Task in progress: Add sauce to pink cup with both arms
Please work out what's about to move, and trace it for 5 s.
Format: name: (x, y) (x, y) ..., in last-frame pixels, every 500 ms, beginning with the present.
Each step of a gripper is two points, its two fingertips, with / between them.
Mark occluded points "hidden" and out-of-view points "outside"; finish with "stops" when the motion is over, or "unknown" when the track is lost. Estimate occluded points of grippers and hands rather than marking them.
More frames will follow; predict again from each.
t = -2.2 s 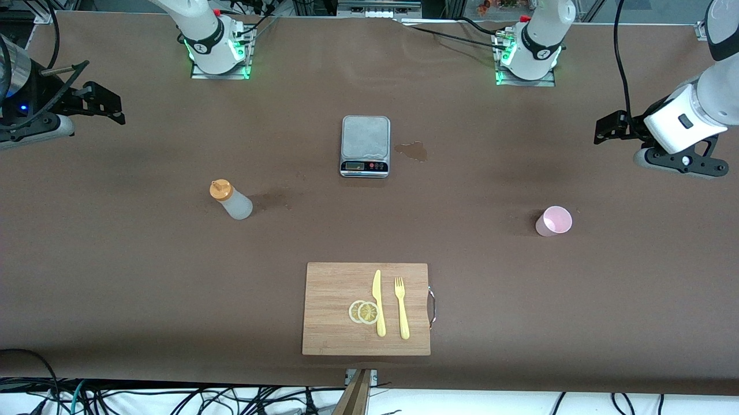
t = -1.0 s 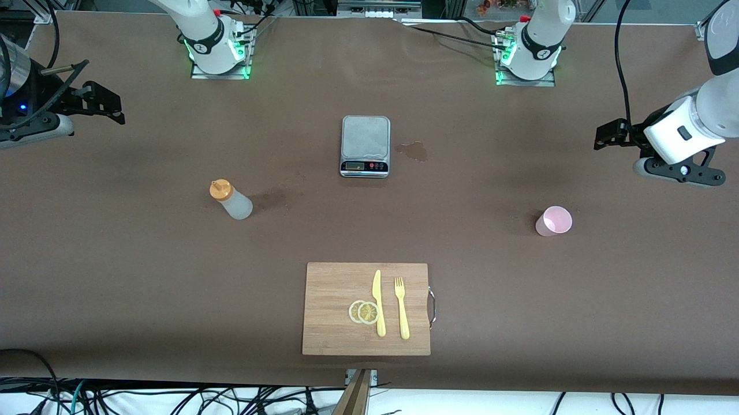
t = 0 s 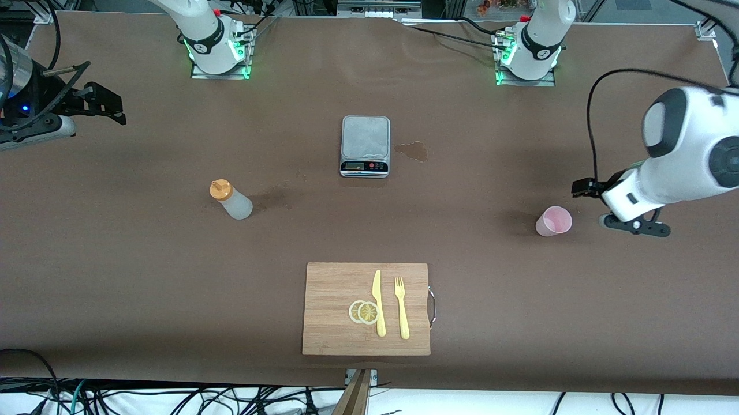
pink cup: (553, 221) (553, 221) (553, 221) (549, 219) (545, 216) hidden hidden hidden hidden hidden (371, 131)
robot's left gripper: (576, 193)/(613, 200) (564, 203)/(598, 209) (559, 215)/(587, 221) (560, 217)/(565, 218) (553, 216)/(555, 216) (479, 186)/(481, 187) (401, 131)/(403, 131) (382, 129)/(384, 129) (369, 131)/(394, 131) (406, 113)/(445, 108) (485, 148)/(528, 143)
robot's right gripper: (75, 132)/(122, 121) (89, 136)/(134, 124) (96, 140)/(141, 128) (98, 140)/(142, 128) (105, 137)/(150, 124) (101, 133)/(145, 120) (81, 122)/(126, 111) (83, 122)/(128, 110) (92, 121)/(136, 109) (119, 122)/(162, 106) (148, 124)/(186, 98)

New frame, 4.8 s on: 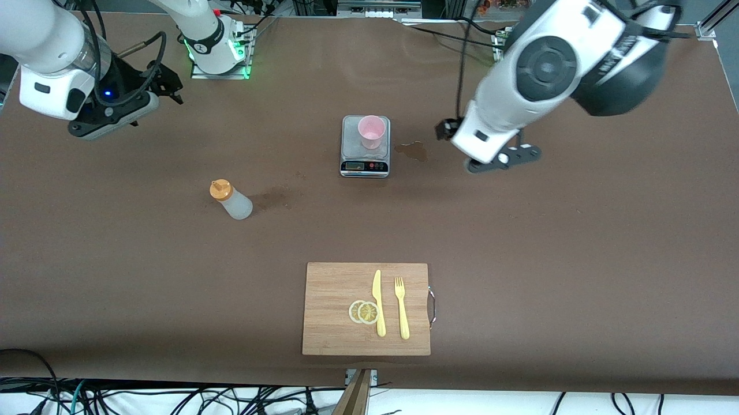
sauce bottle with orange cap: (232, 199) (232, 199) (232, 199) (232, 199) (232, 199) (232, 199) (235, 200) (237, 201) (239, 200) (243, 198) (249, 186)
robot's left gripper: (448, 134)/(489, 125) (536, 160)/(581, 162) (583, 159)/(627, 161) (583, 159)/(629, 163) (594, 158)/(640, 161) (595, 157)/(641, 161) (595, 157)/(641, 161) (594, 157)/(640, 161) stops
robot's right gripper: (136, 121)/(177, 101) (156, 131)/(189, 100) (158, 159)/(174, 120) (176, 179)/(176, 142) (200, 197)/(196, 166) (223, 212)/(217, 183) (237, 219)/(231, 190) (246, 215)/(239, 187) (253, 210)/(246, 182) (257, 199)/(252, 183) (260, 193)/(258, 185)

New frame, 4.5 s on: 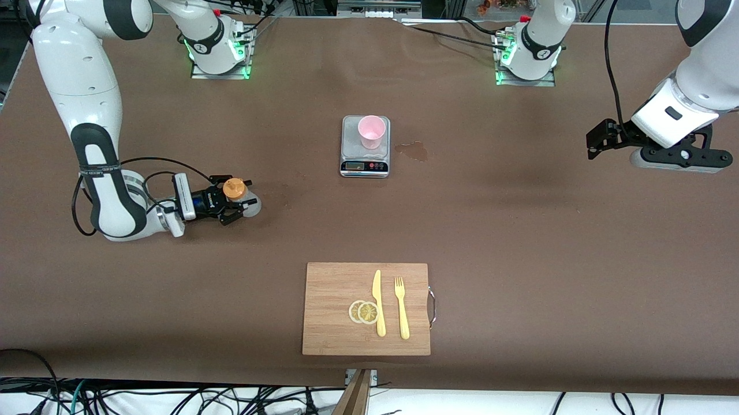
sauce bottle with orange cap: (242, 198) (248, 187) (254, 175) (260, 163) (276, 151) (293, 138) (306, 123) (313, 118) (319, 121) stops
robot's right gripper: (257, 200)/(252, 182) (259, 193)/(257, 185) (272, 186)/(269, 177) (277, 168)/(275, 158) (286, 157)/(285, 148) (299, 145)/(299, 135) (318, 129)/(319, 119) (322, 127)/(323, 117) (325, 133)/(326, 124) stops

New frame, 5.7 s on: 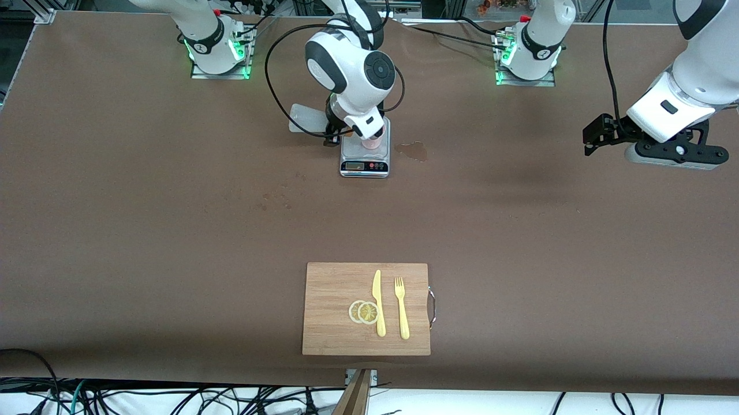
sauce bottle with orange cap: (322, 122) (326, 119) (321, 122) (287, 139) (251, 157) (236, 167) (227, 175) (230, 179) stops
robot's right gripper: (324, 134)/(325, 125) (328, 130)/(329, 121) (331, 131)/(332, 121) (313, 150)/(313, 139) (268, 164)/(265, 152) (245, 176)/(241, 166) (234, 172)/(229, 162) (245, 175)/(237, 162) (244, 183)/(230, 158) (233, 189)/(218, 165) (185, 195)/(168, 167)

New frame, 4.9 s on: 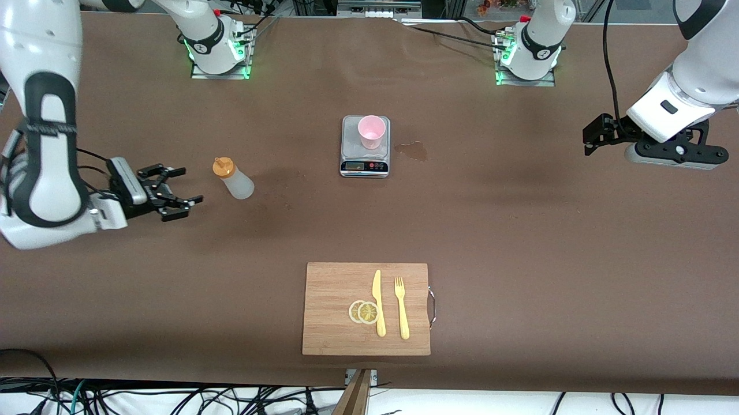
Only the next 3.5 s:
robot's right gripper: (201, 197)/(185, 171) (167, 183)/(156, 147) (146, 166)/(159, 126) (112, 148)/(145, 120) (105, 129)/(146, 112) (76, 131)/(119, 116) stops

